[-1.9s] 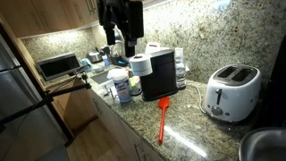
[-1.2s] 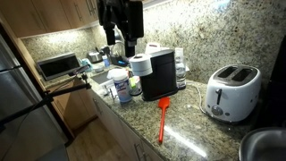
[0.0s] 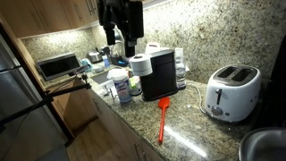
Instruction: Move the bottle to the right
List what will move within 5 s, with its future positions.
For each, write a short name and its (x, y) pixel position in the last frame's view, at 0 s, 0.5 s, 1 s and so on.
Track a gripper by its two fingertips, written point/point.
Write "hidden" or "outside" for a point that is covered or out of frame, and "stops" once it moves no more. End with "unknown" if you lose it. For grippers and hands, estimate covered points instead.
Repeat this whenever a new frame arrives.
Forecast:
gripper: (130, 56)/(113, 45) (130, 56)/(113, 45) (127, 58)/(110, 49) (120, 63)/(102, 62) (122, 66)/(100, 69) (122, 60)/(101, 66) (115, 53)/(97, 60) (113, 53)/(95, 60) (117, 59)/(99, 66) (118, 59)/(105, 66) (120, 54)/(109, 63)

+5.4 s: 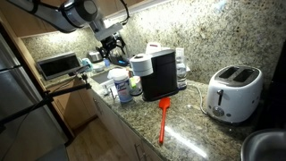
gripper: (124, 54)/(112, 62) (124, 64)/(111, 69) (123, 66)/(110, 71) (115, 75)/(103, 79) (113, 75)/(102, 79) (112, 71)/(101, 75) (114, 72)/(102, 76) (115, 75)/(104, 79) (115, 73)/(105, 78) stops

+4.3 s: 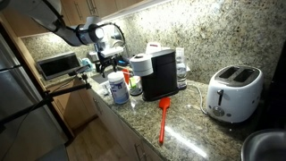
gripper: (115, 72)/(105, 78) (115, 72)/(105, 78) (115, 73)/(105, 78) (116, 72)/(106, 77) (117, 72)/(106, 77) (118, 72)/(107, 77) (120, 73)/(109, 78) (119, 74)/(108, 79) (114, 73)/(103, 78) (116, 75)/(104, 80) (118, 78)/(107, 83)

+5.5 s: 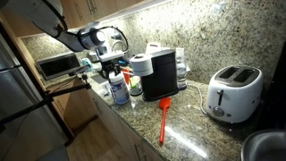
disinfectant wipes bottle: (119, 88) (120, 88) (120, 77) (122, 78) (123, 81) (125, 84) (126, 87) (129, 94) (137, 92) (139, 93) (140, 97)
gripper: (116, 81)/(111, 84) (116, 81)/(111, 83) (115, 70)/(110, 73) (116, 69)/(111, 72) (118, 75)/(112, 77) (118, 79)/(112, 81) (118, 82)/(112, 83) (119, 85)/(113, 87) (127, 84)/(121, 86) (129, 84)/(123, 86) (130, 89)/(124, 91)

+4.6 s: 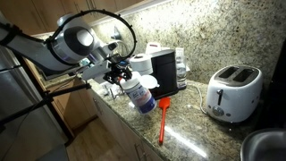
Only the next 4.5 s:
disinfectant wipes bottle: (139, 93) (140, 98) (140, 102) (143, 102) (141, 101) (141, 101) (138, 103) stops
gripper: (129, 85)/(123, 87) (130, 90)/(124, 92) (132, 93)/(126, 94) (136, 93)/(130, 94) (134, 92)/(128, 92) (138, 93)/(124, 94) (139, 94)/(124, 95) (135, 90)/(121, 92) (131, 82)/(118, 86) (129, 81)/(117, 85)

